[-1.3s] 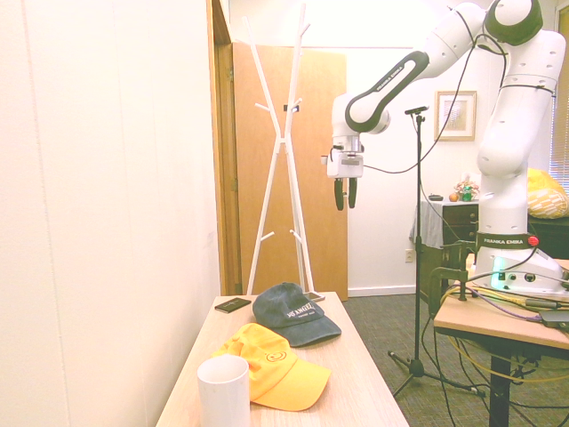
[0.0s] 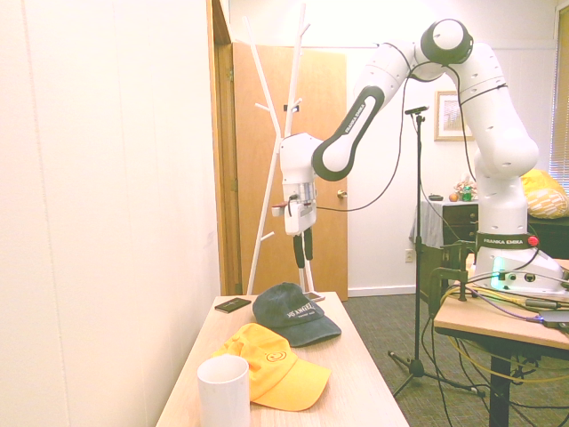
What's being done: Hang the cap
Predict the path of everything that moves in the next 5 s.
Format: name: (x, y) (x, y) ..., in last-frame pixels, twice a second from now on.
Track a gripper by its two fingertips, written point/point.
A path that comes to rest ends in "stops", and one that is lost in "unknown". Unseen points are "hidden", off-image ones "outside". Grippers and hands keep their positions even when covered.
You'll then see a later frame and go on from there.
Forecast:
dark blue baseball cap: (295, 315) (295, 315) (295, 315) (295, 315) (295, 315) (294, 313) (285, 272) (288, 202) (290, 131) (296, 87) (298, 93)
robot gripper: (300, 268)/(309, 260) (293, 286)/(300, 278) (284, 289)/(291, 279) (283, 289)/(288, 281) (285, 288)/(288, 286) (284, 286)/(286, 284) (285, 239)/(287, 238) (291, 182)/(292, 181) (297, 125)/(298, 123) (304, 84)/(304, 82) (304, 90)/(304, 88)

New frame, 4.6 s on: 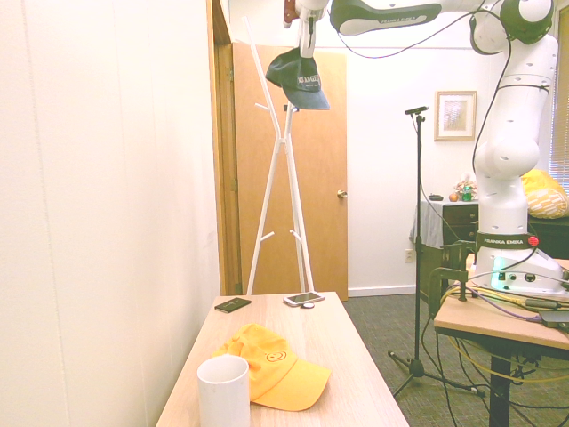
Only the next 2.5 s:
dark blue baseball cap: (298, 79) (298, 97) (292, 122) (292, 128) stops
robot gripper: (306, 77)/(306, 75) (304, 93)/(303, 92) (297, 114)/(297, 113) (299, 122)/(298, 120) stops

